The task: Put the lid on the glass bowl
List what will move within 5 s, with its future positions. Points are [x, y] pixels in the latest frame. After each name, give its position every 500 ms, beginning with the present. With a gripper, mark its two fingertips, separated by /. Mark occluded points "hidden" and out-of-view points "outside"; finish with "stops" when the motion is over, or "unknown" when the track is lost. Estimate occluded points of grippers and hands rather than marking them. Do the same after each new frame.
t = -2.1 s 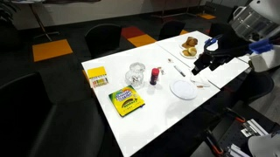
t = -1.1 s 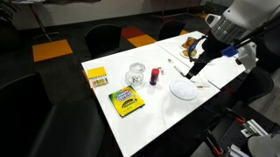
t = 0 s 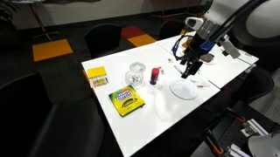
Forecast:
clear glass bowl: [134, 79] [134, 79] [134, 79] [134, 79] [134, 79] [134, 79] [134, 79] [134, 79] [134, 79] [137, 83] [139, 86]
gripper: [181, 64]/[183, 77] [171, 68]/[179, 80] [159, 67]/[170, 76] [158, 65]/[170, 72] [156, 66]/[168, 73] [147, 70]/[158, 77] [141, 75]/[151, 83] [139, 79]/[148, 88] [139, 81]/[149, 89] [141, 87]/[151, 95] [141, 94]/[152, 101]

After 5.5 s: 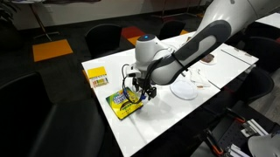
gripper: [137, 91]/[149, 98] [139, 74]/[151, 82] [151, 56]/[161, 64] [148, 48]/[158, 56] [146, 52]/[155, 59] [144, 53]/[153, 61] [138, 54]/[145, 62] [136, 56]/[142, 64] [136, 58]/[142, 65] [134, 60]/[140, 67] [136, 62]/[140, 67]

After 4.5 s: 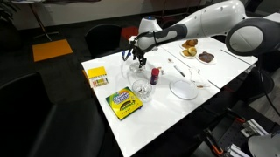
clear glass lid: [137, 68] [137, 68] [137, 68] [137, 68] [131, 68] [122, 65] [117, 64] [116, 66] [115, 69] [117, 74] [121, 80]
gripper: [134, 60]/[140, 67] [136, 62]/[140, 67] [136, 63]/[138, 65] [136, 63]/[137, 64] [130, 63]/[131, 64] [121, 60]/[122, 61] [117, 59]/[119, 60] [117, 61]/[118, 63] [113, 64]/[114, 66] [114, 66]/[115, 68] [118, 74]/[119, 76]

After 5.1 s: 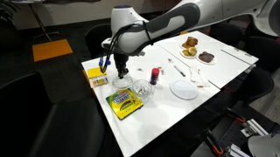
clear glass lid: [122, 82] [128, 80] [129, 81] [130, 82] [132, 82] [135, 86] [139, 86] [143, 86] stops
gripper: [120, 76]/[121, 78] [126, 75]/[127, 77] [127, 72]/[128, 74] [128, 72]/[129, 74] [130, 77]/[131, 79] [133, 80]/[133, 82] [138, 80]/[139, 82] [142, 79]/[143, 81] [144, 79]/[145, 81] [143, 81]/[144, 83] [142, 80]/[143, 82]

